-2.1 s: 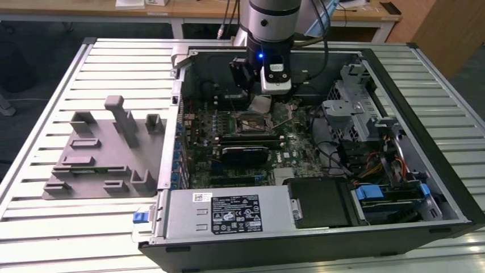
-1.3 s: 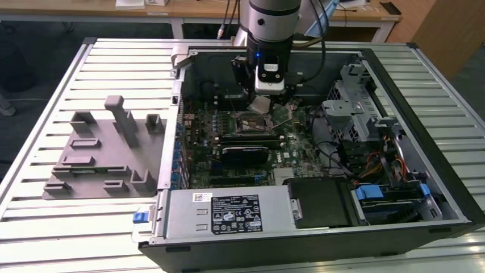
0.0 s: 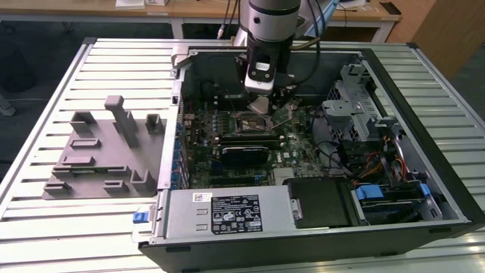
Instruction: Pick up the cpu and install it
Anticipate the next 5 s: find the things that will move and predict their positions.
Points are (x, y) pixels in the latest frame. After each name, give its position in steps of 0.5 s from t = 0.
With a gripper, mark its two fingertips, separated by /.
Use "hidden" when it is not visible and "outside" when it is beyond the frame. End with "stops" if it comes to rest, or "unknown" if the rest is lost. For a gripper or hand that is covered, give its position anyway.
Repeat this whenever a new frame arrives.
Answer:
gripper: (269, 116)/(254, 105) (269, 116)/(255, 105) (269, 117)/(255, 105) (268, 117)/(256, 105) (268, 118)/(257, 105) (267, 118)/(257, 105) (266, 119)/(258, 105) (266, 119)/(259, 105) (265, 120)/(260, 106) stops

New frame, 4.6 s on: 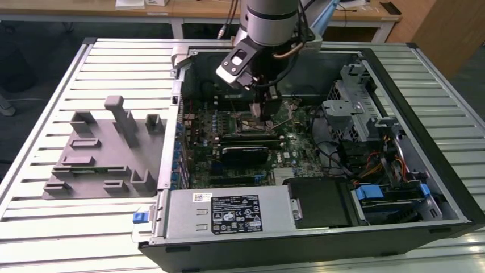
silver square CPU: (260, 108) (259, 109) (258, 110) (257, 111) (256, 112) (255, 114) (255, 115) (254, 116) stops
gripper: (264, 122)/(259, 107) (262, 123)/(259, 108) (261, 123)/(257, 108) (259, 123)/(256, 109) (258, 125)/(255, 111) (257, 127)/(254, 113) (256, 128)/(253, 114) (255, 129)/(252, 115) stops

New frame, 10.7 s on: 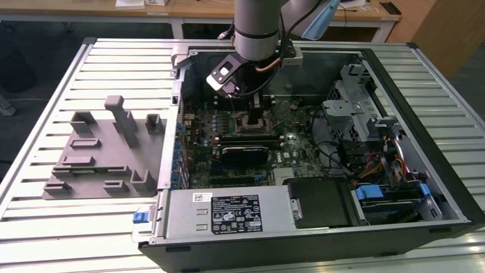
gripper: (252, 126)/(251, 114) (252, 123)/(251, 117) (251, 120)/(251, 120) (251, 120)/(251, 120) (253, 120)/(253, 120) (253, 119)/(253, 118) (254, 115)/(254, 115) (254, 112)/(254, 112) stops

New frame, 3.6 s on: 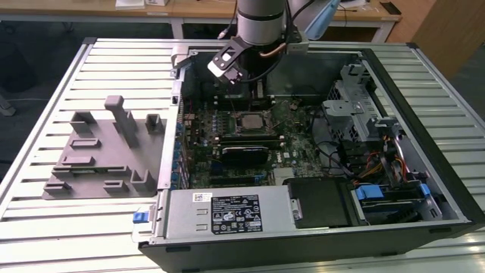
gripper: (254, 112)/(254, 112) (255, 111)/(255, 111) (255, 111)/(255, 111) (255, 110)/(255, 110) (255, 109)/(255, 109) (255, 108)/(255, 108) (255, 108)/(255, 108) (258, 108)/(258, 108) (261, 108)/(261, 108) (264, 108)/(264, 108) (267, 108)/(267, 108)

